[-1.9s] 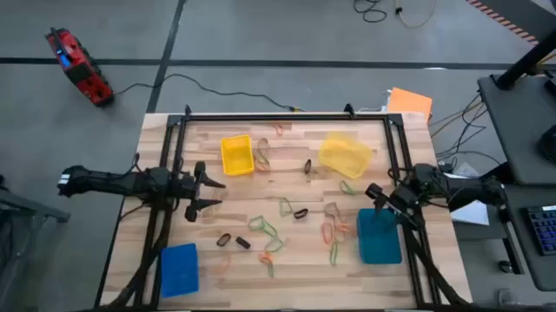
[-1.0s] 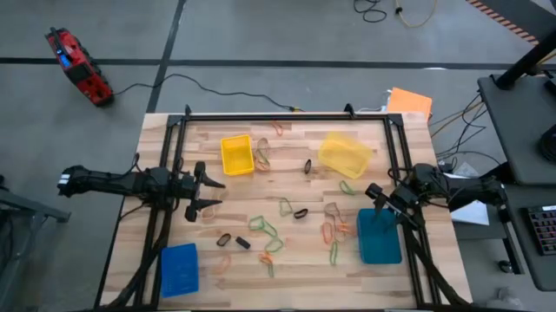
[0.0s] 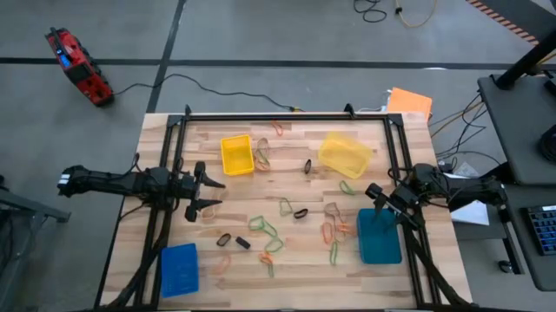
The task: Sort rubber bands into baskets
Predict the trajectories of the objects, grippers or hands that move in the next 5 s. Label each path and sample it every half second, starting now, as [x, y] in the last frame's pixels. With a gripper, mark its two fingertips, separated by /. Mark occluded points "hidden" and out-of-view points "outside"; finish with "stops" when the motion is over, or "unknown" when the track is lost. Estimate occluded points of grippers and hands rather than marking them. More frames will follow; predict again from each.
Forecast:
robot's left gripper: [225, 188]/[223, 202] [225, 188]/[223, 202] [225, 188]/[223, 202] [225, 188]/[223, 202] [225, 188]/[223, 202] [225, 188]/[223, 202] [225, 186]/[222, 200] [207, 168]/[203, 182] [219, 159]/[220, 170] [231, 170]/[235, 180] [229, 167]/[234, 178]
robot's right gripper: [382, 231]/[372, 224] [382, 231]/[372, 224] [382, 231]/[372, 224] [382, 231]/[372, 224] [382, 231]/[372, 224] [382, 231]/[373, 223] [377, 218]/[368, 209] [359, 187]/[355, 178] [337, 183]/[335, 173] [320, 179]/[319, 170] [313, 195]/[312, 185]

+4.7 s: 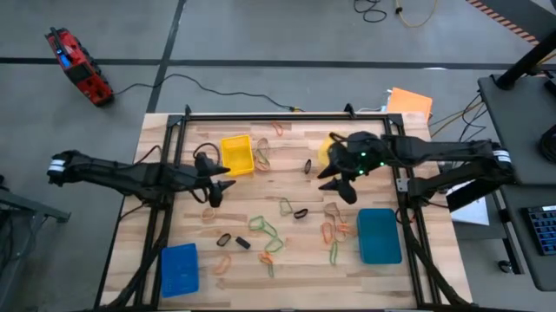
robot's left gripper: [231, 171]/[236, 181] [231, 168]/[234, 180] [237, 175]/[239, 187] [228, 165]/[232, 177] [225, 163]/[229, 175] [222, 158]/[228, 170] [222, 158]/[228, 170] [222, 158]/[228, 170] [223, 158]/[228, 170] [229, 157]/[234, 169] [235, 155]/[240, 168]
robot's right gripper: [318, 189]/[317, 180] [308, 197]/[306, 188] [297, 203]/[295, 195] [288, 201]/[287, 193] [265, 173]/[265, 163] [262, 170]/[263, 161] [263, 174]/[264, 166] [267, 172]/[268, 170] [272, 163]/[272, 163] [282, 147]/[282, 147] [322, 132]/[322, 132]

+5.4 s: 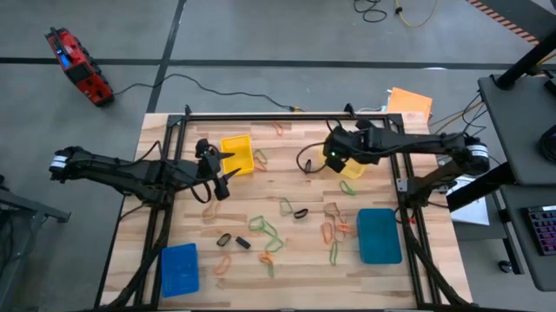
robot's left gripper: [236, 155]/[241, 167] [238, 155]/[244, 167] [240, 156]/[245, 169] [240, 156]/[245, 168] [240, 156]/[245, 168] [241, 158]/[247, 170] [247, 161]/[252, 174] [252, 172]/[254, 186] [257, 181]/[258, 195] [284, 198]/[284, 212] [299, 206]/[300, 219]
robot's right gripper: [343, 141]/[343, 141] [348, 144]/[348, 144] [335, 140]/[335, 140] [337, 146]/[339, 145] [334, 147]/[341, 142] [313, 157]/[318, 152] [312, 188]/[314, 183] [314, 205]/[315, 198] [319, 215]/[321, 207] [336, 226]/[338, 218] [338, 229]/[340, 219]

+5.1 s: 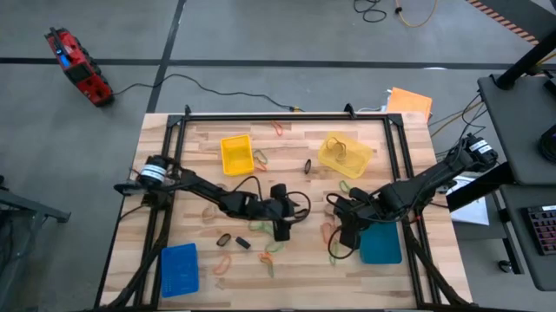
black rubber band: [301, 213] [301, 213] [301, 213] [289, 201] [259, 170] hidden hidden [238, 166] stops
robot's left gripper: [299, 207]/[300, 219] [298, 208]/[300, 220] [299, 212]/[299, 216] [299, 211]/[299, 211] [262, 172]/[262, 172] [230, 152]/[230, 152] [230, 151]/[232, 152] [230, 149]/[235, 153] [243, 156]/[247, 163] [248, 189]/[249, 197] [247, 198]/[247, 206]
robot's right gripper: [338, 228]/[340, 219] [337, 227]/[340, 218] [337, 227]/[340, 218] [336, 224]/[338, 215] [331, 213]/[334, 203] [328, 209]/[332, 200] [328, 210]/[332, 200] [328, 210]/[332, 200] [327, 215]/[332, 207] [326, 209]/[332, 202] [345, 197]/[351, 193]

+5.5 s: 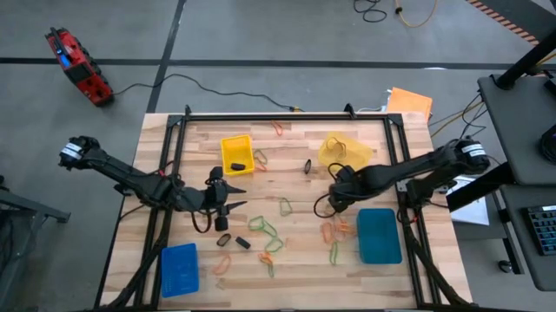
robot's right gripper: [344, 194]/[352, 189] [344, 193]/[352, 186] [344, 197]/[352, 190] [343, 195]/[350, 189] [344, 194]/[347, 191] [342, 192]/[342, 191] [335, 229]/[335, 229] [381, 232]/[381, 232] [383, 229]/[384, 229] [377, 228]/[381, 223] [319, 224]/[320, 218]

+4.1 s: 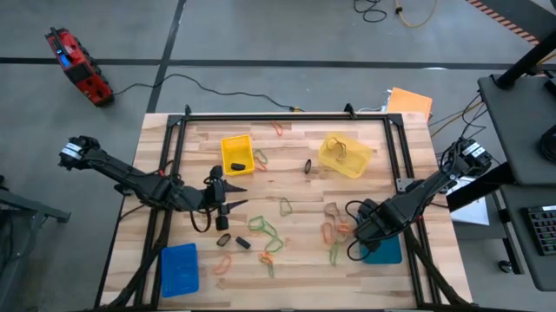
black rubber band: [243, 243] [243, 243] [243, 243] [243, 243] [243, 243] [243, 243] [243, 243] [243, 239] [242, 224] [238, 172] [235, 147]
robot's left gripper: [247, 191]/[248, 200] [247, 191]/[248, 200] [249, 199]/[250, 207] [243, 223]/[241, 231] [240, 230]/[237, 242] [243, 233]/[240, 246] [244, 236]/[241, 247] [243, 241]/[242, 244] [240, 225]/[240, 225] [235, 162]/[235, 162] [234, 148]/[234, 148]
robot's right gripper: [382, 229]/[383, 227] [372, 226]/[376, 221] [311, 224]/[312, 218] [303, 217]/[303, 210] [303, 214]/[303, 207] [303, 201]/[304, 195] stops

